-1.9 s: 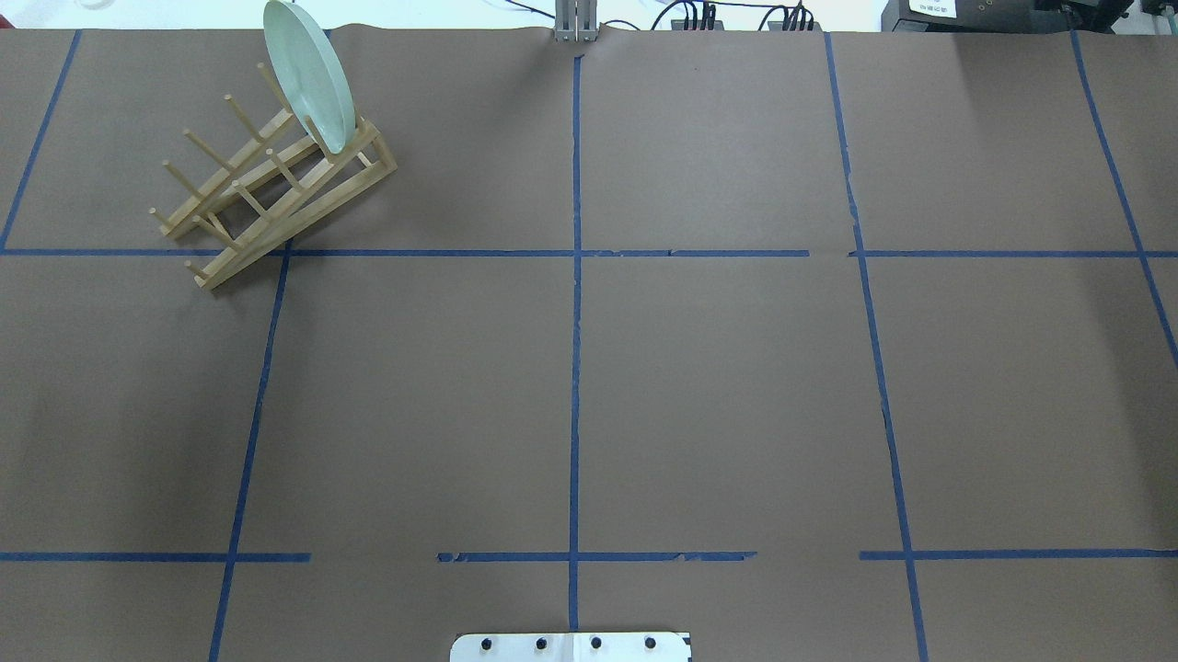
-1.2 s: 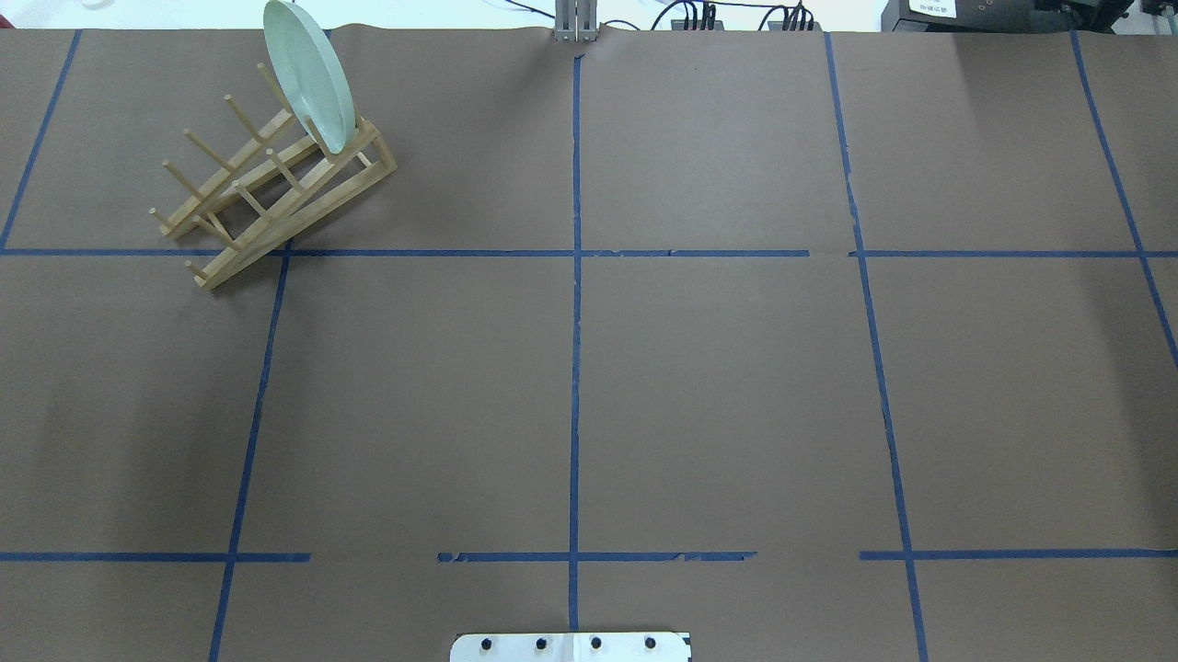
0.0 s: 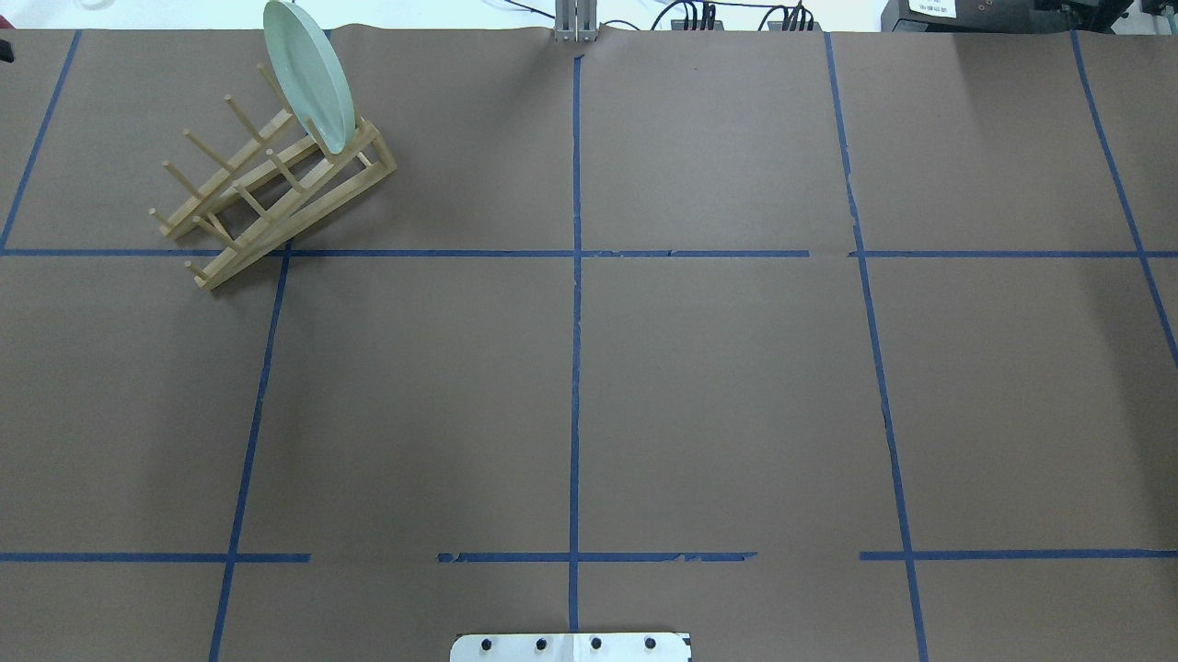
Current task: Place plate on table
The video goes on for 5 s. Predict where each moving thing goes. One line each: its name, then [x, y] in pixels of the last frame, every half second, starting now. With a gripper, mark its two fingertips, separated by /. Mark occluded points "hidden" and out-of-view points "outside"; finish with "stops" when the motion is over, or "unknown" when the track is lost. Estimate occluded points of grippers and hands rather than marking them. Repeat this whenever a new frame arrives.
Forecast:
pale green plate: [309, 75] [309, 75] [309, 75] [309, 75] [309, 75] [314, 38] [336, 37] [391, 166] [417, 288] [414, 356] [414, 414]
black robot gripper: outside [114, 74]/[153, 11] [226, 44]/[239, 2] [282, 39]/[291, 4] [297, 39]/[303, 24] outside outside [385, 113]/[402, 101] [429, 246]/[441, 242] [450, 320]/[459, 323] [469, 376]/[477, 385]

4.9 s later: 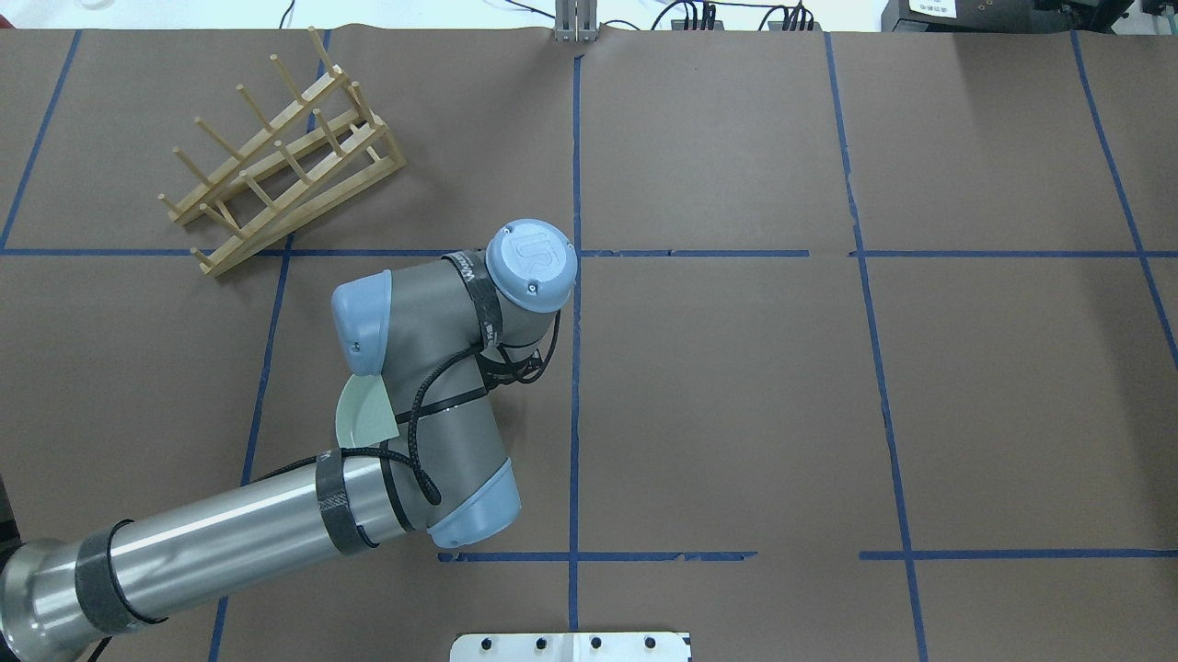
black robot gripper: [468, 381]/[473, 388] [474, 355]/[492, 370] [419, 265]/[444, 276] outside outside outside outside outside outside outside outside

